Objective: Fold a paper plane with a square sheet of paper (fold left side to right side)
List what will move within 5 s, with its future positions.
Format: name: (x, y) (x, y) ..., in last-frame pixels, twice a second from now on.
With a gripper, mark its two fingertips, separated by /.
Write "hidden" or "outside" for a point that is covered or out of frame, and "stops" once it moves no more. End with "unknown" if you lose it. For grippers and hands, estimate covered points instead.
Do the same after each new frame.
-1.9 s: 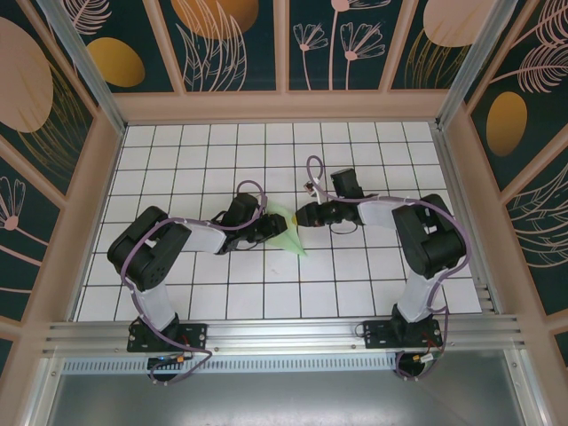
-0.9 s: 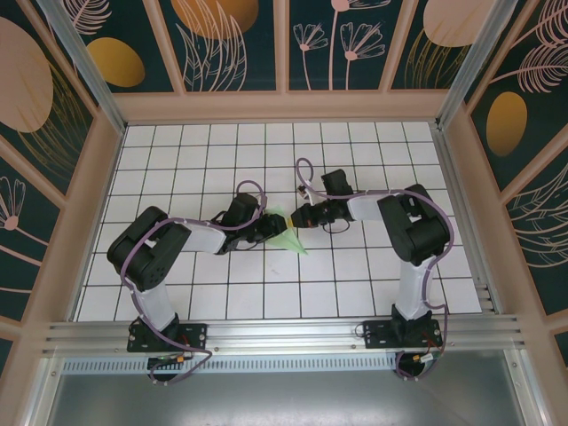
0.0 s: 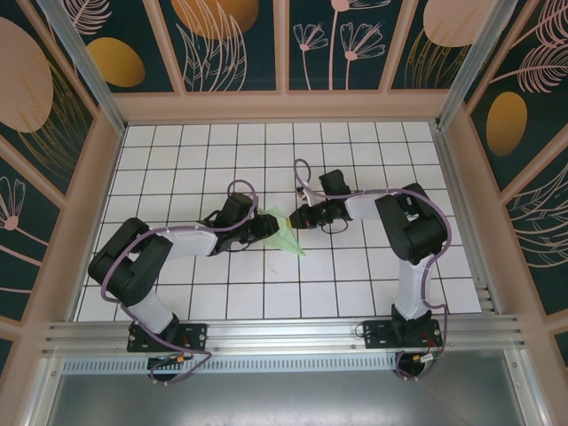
robot's right gripper: (287, 225)/(288, 225) (289, 227)/(290, 227) (289, 227)/(290, 227) (291, 228)/(292, 228) (291, 228)/(292, 228) (293, 229)/(295, 229) (295, 232)/(297, 232) stops

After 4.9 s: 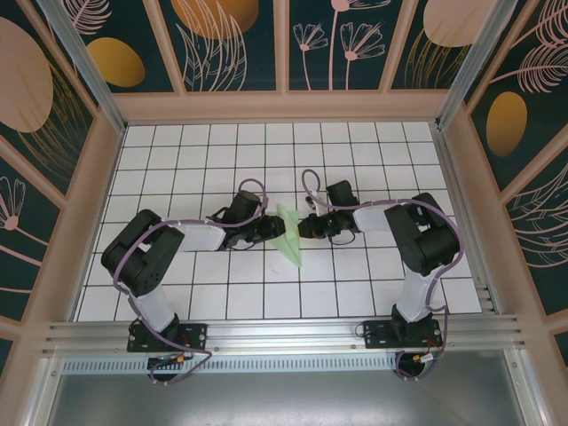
robot's left gripper: (275, 232)/(284, 229) (285, 227)/(291, 225) (286, 235)/(293, 233) stops
robot's right gripper: (297, 233)/(299, 233) (297, 233)/(299, 233) (297, 233)/(299, 233) (297, 230)/(301, 230) (301, 227)/(305, 227) (289, 252)/(293, 252) (291, 252)/(294, 252) (292, 252)/(296, 252) (294, 255)/(297, 255) (297, 258)/(300, 258) (300, 265)/(302, 264)

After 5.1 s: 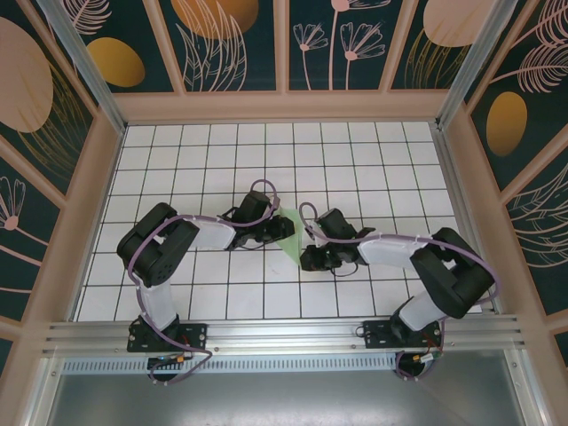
robot's left gripper: (287, 233)/(293, 231) (287, 233)/(293, 231) (287, 233)/(294, 230) (289, 231)/(296, 228) (289, 224)/(297, 221) (290, 219)/(298, 216) (286, 205)/(294, 202) (278, 193)/(285, 189) (286, 212)/(292, 210) (295, 213)/(301, 210) (293, 207)/(299, 204)
robot's right gripper: (302, 266)/(304, 266) (294, 256)/(297, 256) stops

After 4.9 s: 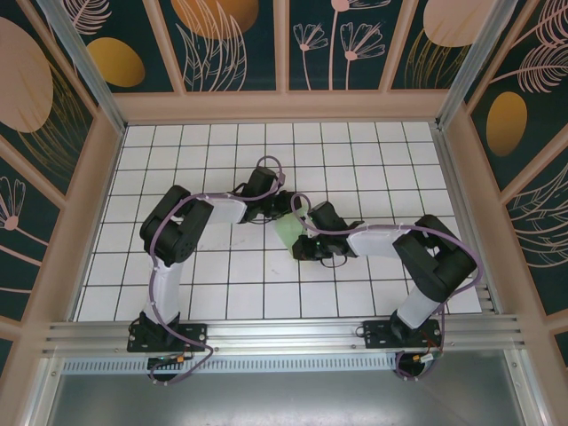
robot's left gripper: (293, 208)/(299, 205) (292, 200)/(298, 197) (263, 180)/(271, 177) (286, 207)/(293, 205) (293, 209)/(300, 207) stops
robot's right gripper: (296, 255)/(298, 255) (296, 255)/(298, 255) (297, 255)/(300, 255) (303, 255)/(306, 254) (303, 255)/(306, 254) (314, 249)/(317, 249) (304, 236)/(306, 237) (299, 235)/(302, 236) (301, 237)/(303, 238) (305, 243)/(307, 244) (307, 248)/(309, 248)

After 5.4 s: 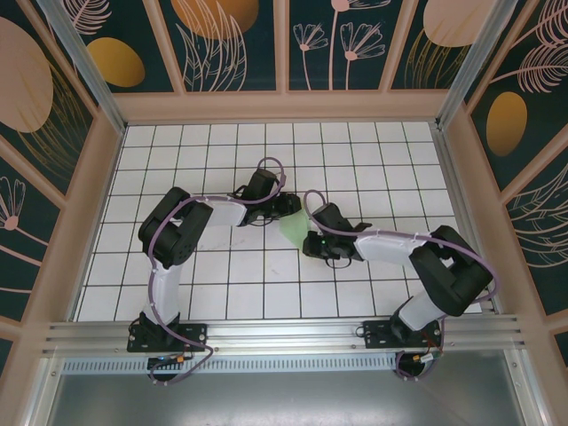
robot's left gripper: (292, 208)/(299, 206) (287, 204)/(297, 201) (299, 208)/(306, 206) (302, 223)/(310, 221) (296, 220)/(304, 218) (297, 219)/(305, 217) (296, 219)/(304, 217) (296, 219)/(304, 217) (296, 218)/(303, 216) (296, 218)/(303, 216) (298, 213)/(306, 210)
robot's right gripper: (306, 249)/(310, 250) (314, 242)/(317, 243) (317, 248)/(321, 249) (316, 250)/(319, 250) (308, 252)/(310, 252) (298, 242)/(300, 243) (300, 248)/(302, 249) (302, 250)/(304, 251) (295, 239)/(297, 240) (300, 247)/(302, 247) (308, 249)/(311, 249)

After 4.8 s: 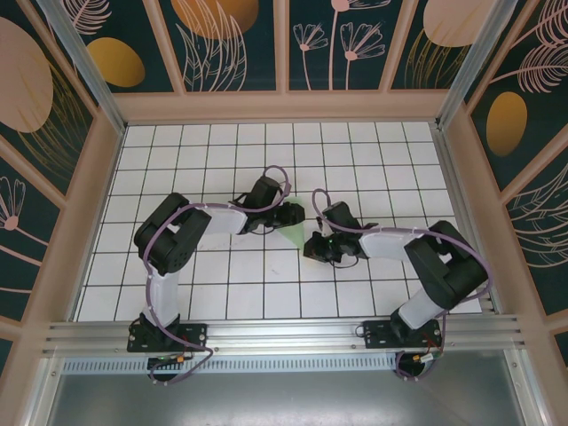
light green folded paper: (289, 221) (289, 219) (289, 220) (294, 211) (298, 201) (298, 196) (298, 190) (297, 195) (299, 204) (307, 214) (304, 225)
robot's left gripper: (296, 218)/(304, 216) (293, 191)/(303, 188) (281, 211)/(294, 206) (291, 209)/(297, 207) (295, 193)/(296, 193) (291, 170)/(292, 170) (294, 179)/(295, 178) (294, 186)/(296, 185) (257, 184)/(274, 181) (201, 195)/(225, 187) (190, 199)/(214, 188)
robot's right gripper: (305, 254)/(307, 255) (312, 230)/(316, 230) (316, 232)/(329, 234) (318, 236)/(331, 239) (321, 223)/(337, 229) (318, 219)/(321, 218) (300, 215)/(303, 214) (297, 208)/(299, 209) (306, 211)/(307, 211) (312, 221)/(314, 221) (307, 235)/(312, 231)

